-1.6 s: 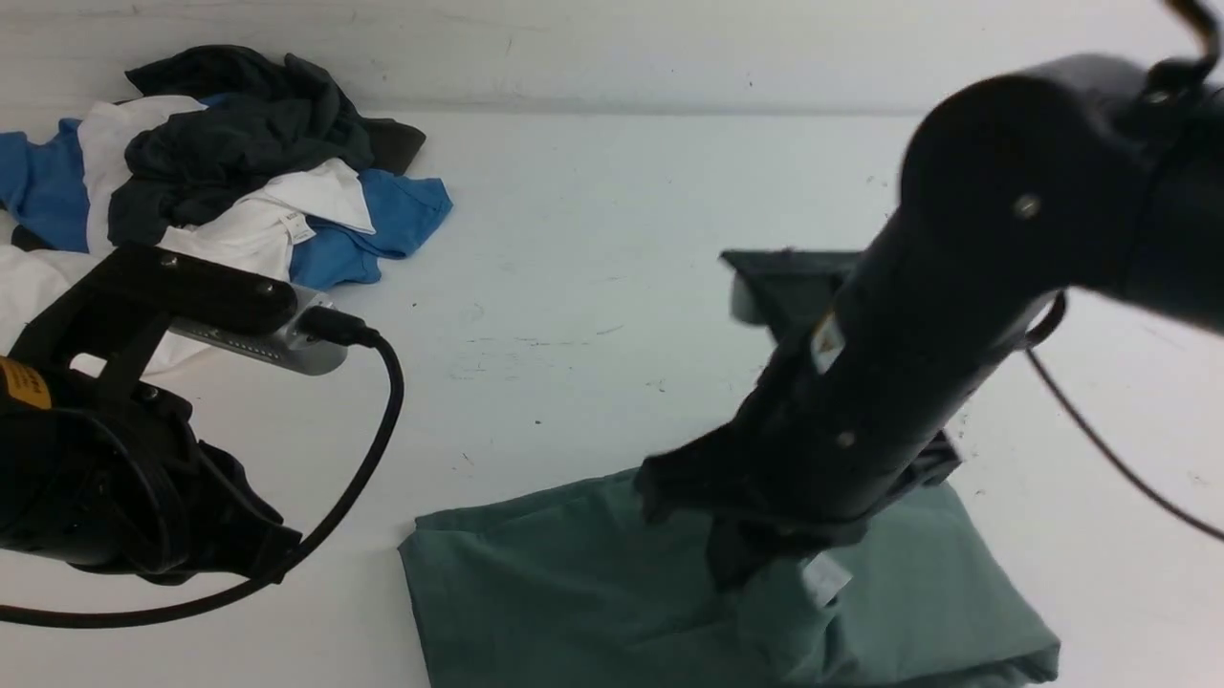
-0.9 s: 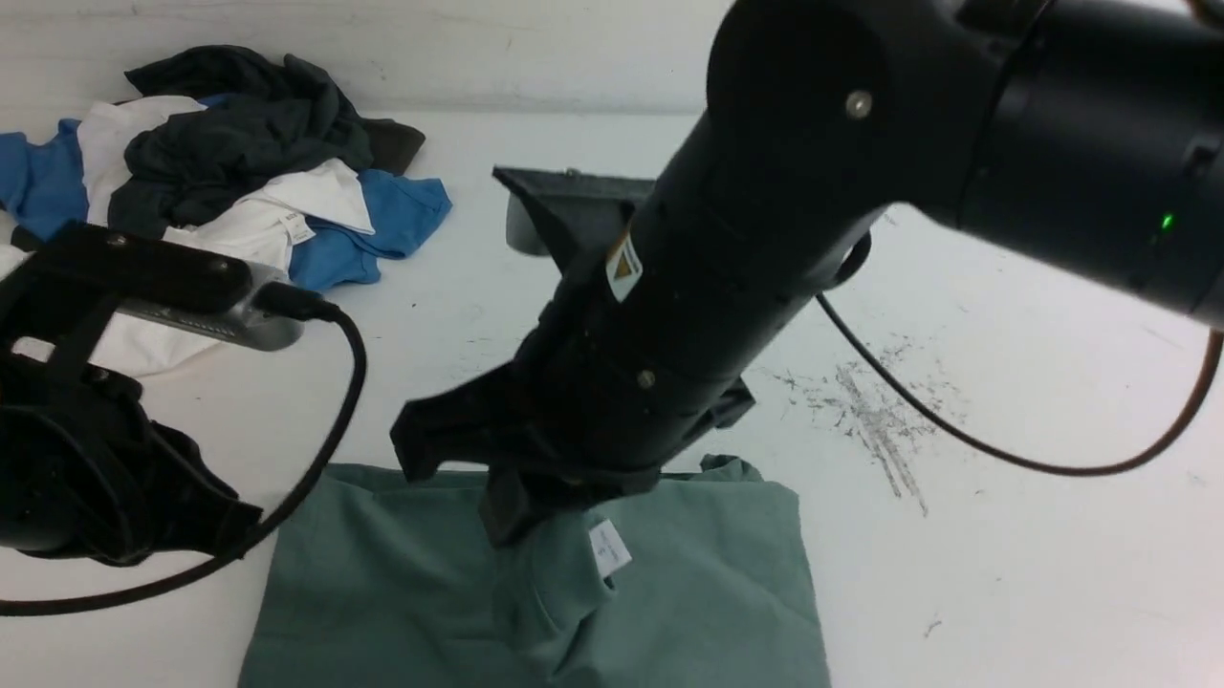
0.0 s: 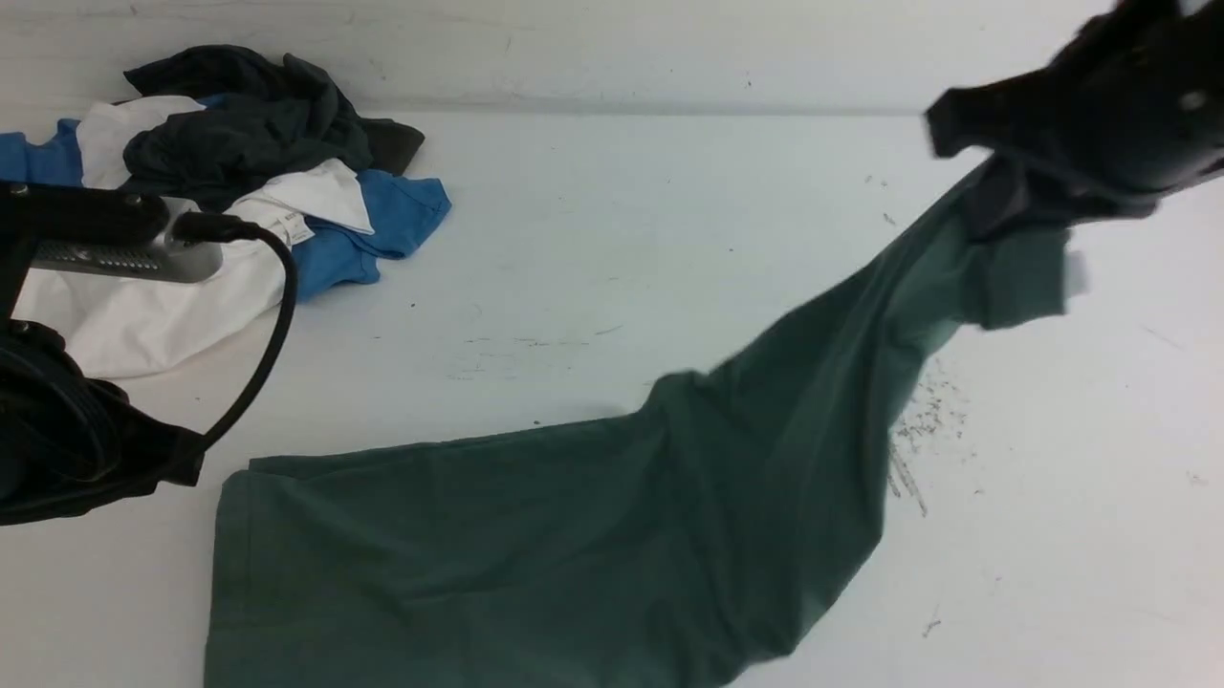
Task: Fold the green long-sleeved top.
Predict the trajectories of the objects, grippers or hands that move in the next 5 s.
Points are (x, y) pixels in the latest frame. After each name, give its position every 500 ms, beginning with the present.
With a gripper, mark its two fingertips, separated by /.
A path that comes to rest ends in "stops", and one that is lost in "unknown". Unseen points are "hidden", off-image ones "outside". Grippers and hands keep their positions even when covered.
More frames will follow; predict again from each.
green long-sleeved top: (612, 506) (790, 490) (913, 480) (824, 492) (792, 504) (781, 504) (771, 503) (769, 503) (770, 502) (774, 499) (764, 497)
robot's left gripper: (145, 471)/(145, 471) (146, 467)/(146, 467) (164, 463)/(164, 463) (167, 463)/(167, 463) (167, 466)/(167, 466) (209, 456)/(209, 456) (503, 451)/(503, 451) (530, 496)/(560, 503) (544, 549)/(564, 552) (577, 453)/(580, 454) (550, 431)/(564, 434)
robot's right gripper: (978, 221)/(988, 221) outside (1111, 241)/(1120, 244) (733, 351)/(741, 352) (578, 464)/(601, 465) (615, 411)/(691, 404) (966, 396)/(967, 395) (938, 429)/(938, 428) (918, 410)/(919, 410) (880, 480)/(880, 480) (870, 520)/(870, 520)

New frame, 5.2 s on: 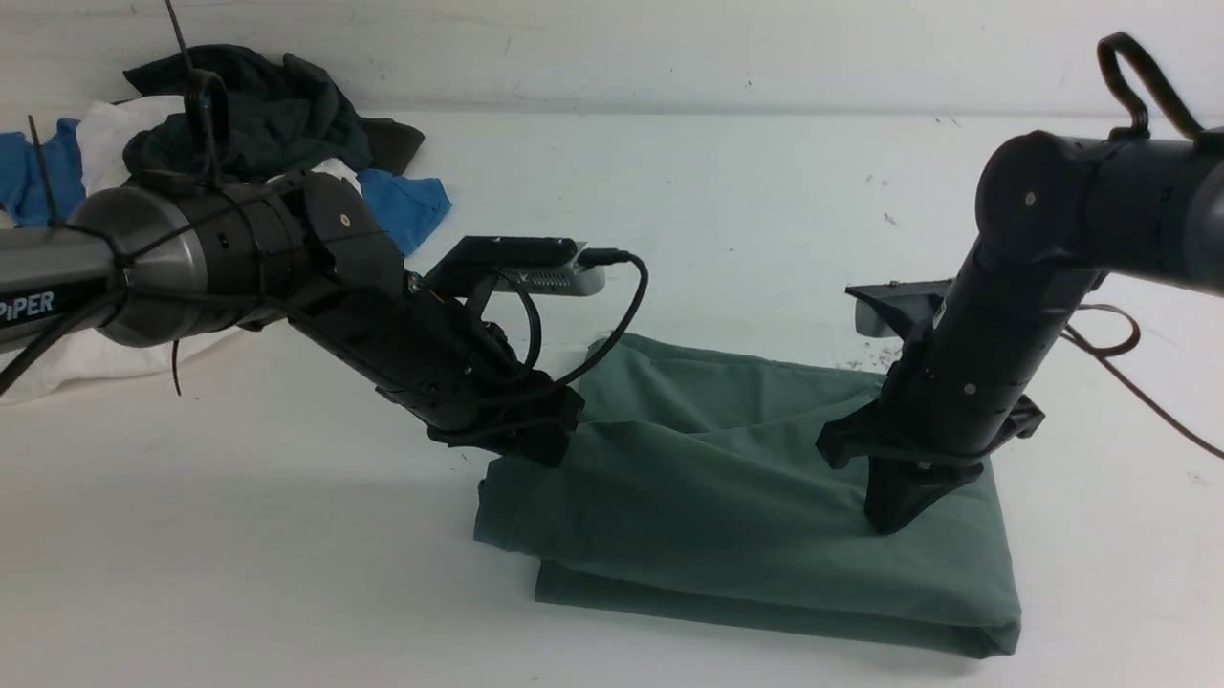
green long-sleeved top: (761, 497) (727, 501) stops
robot's left gripper: (536, 449)/(565, 455) (449, 443)/(487, 448) (524, 431)/(548, 434) (608, 520)/(608, 520) (585, 450)/(585, 450) (410, 417)/(410, 417) (278, 554)/(278, 554) (287, 573)/(287, 573) (278, 549)/(278, 549) (158, 507)/(158, 507) outside
robot's right gripper: (877, 520)/(878, 520) (886, 508)/(886, 508) (918, 475)/(918, 475) (945, 622)/(946, 622) (1001, 527)/(1001, 527) outside outside outside stops

